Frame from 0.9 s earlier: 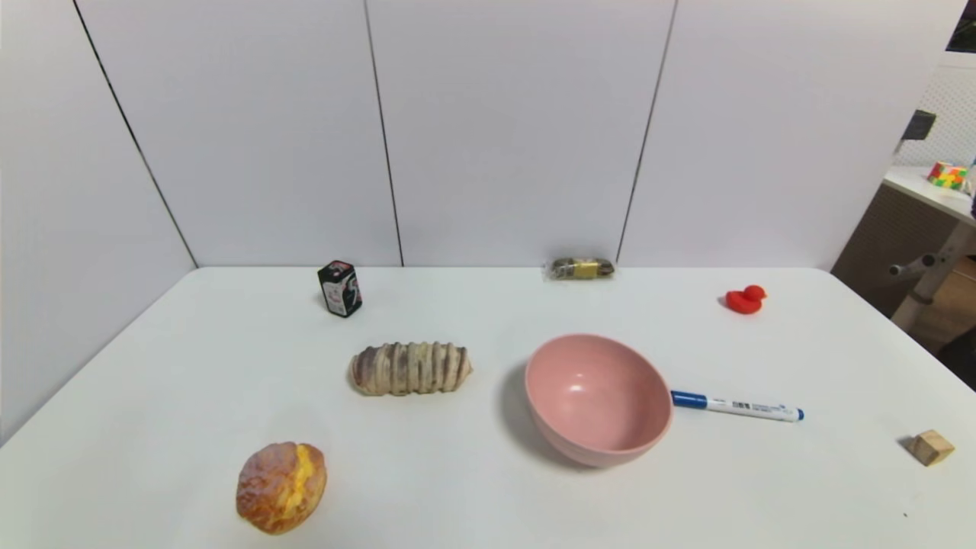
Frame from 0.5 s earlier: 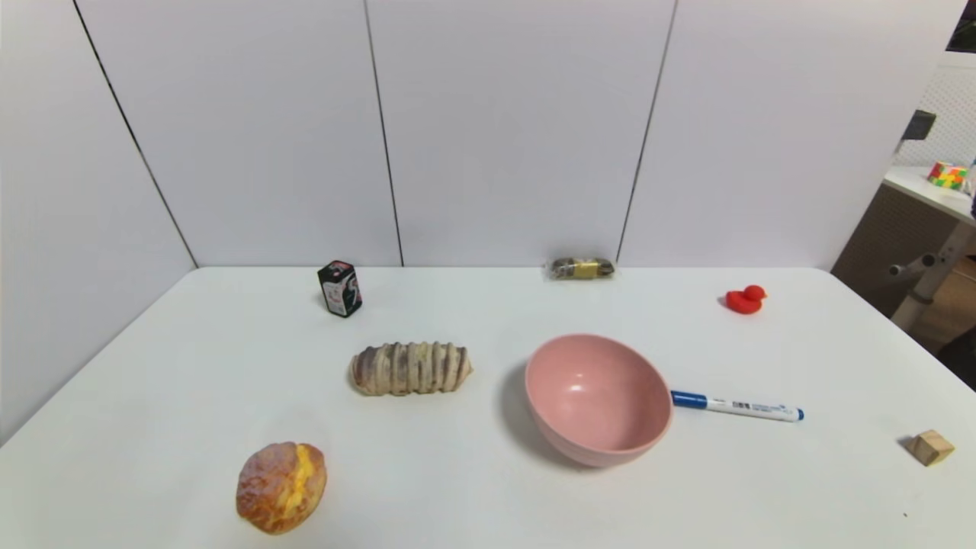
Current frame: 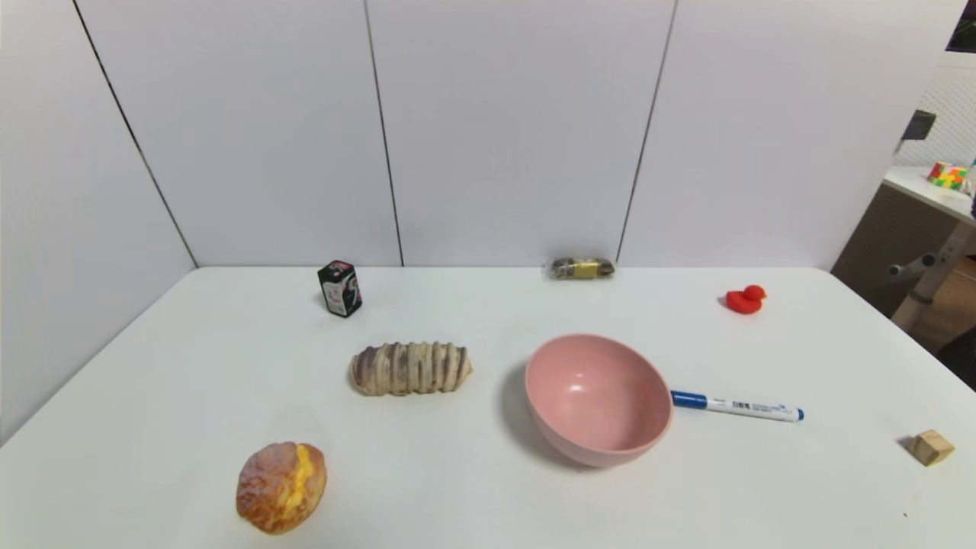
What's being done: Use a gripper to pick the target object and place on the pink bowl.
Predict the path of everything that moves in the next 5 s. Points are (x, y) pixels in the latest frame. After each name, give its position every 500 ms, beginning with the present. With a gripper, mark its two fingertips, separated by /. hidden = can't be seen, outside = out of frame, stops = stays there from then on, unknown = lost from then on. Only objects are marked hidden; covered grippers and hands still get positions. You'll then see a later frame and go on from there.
small black box: (340, 288) (340, 288) (340, 288) (340, 288) (340, 288) (340, 288) (340, 288) (336, 288) (336, 284) (357, 261) (458, 267)
robot's left gripper: outside outside (55, 343)/(165, 352) (245, 284)/(316, 293) (298, 293)/(356, 299) (308, 293)/(362, 298) (315, 290)/(368, 293) (331, 288)/(355, 289) (332, 283)/(355, 285) (354, 262)/(377, 266) (456, 265)/(481, 276)

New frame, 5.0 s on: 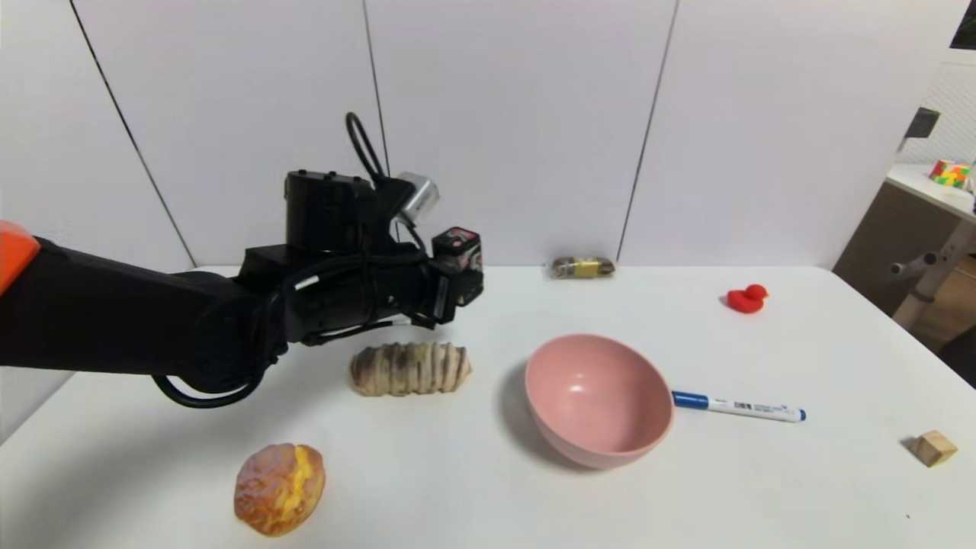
small black box: (458, 267) (552, 305) (597, 342) (602, 368) (595, 387) (590, 403) stops
robot's left gripper: (456, 265)/(481, 276) (553, 296)/(582, 318) (596, 344)/(626, 371) (599, 360)/(628, 387) (589, 358)/(630, 396) (573, 339)/(631, 390) (493, 244)/(569, 298) (187, 269)/(259, 334) outside/(61, 485) outside outside

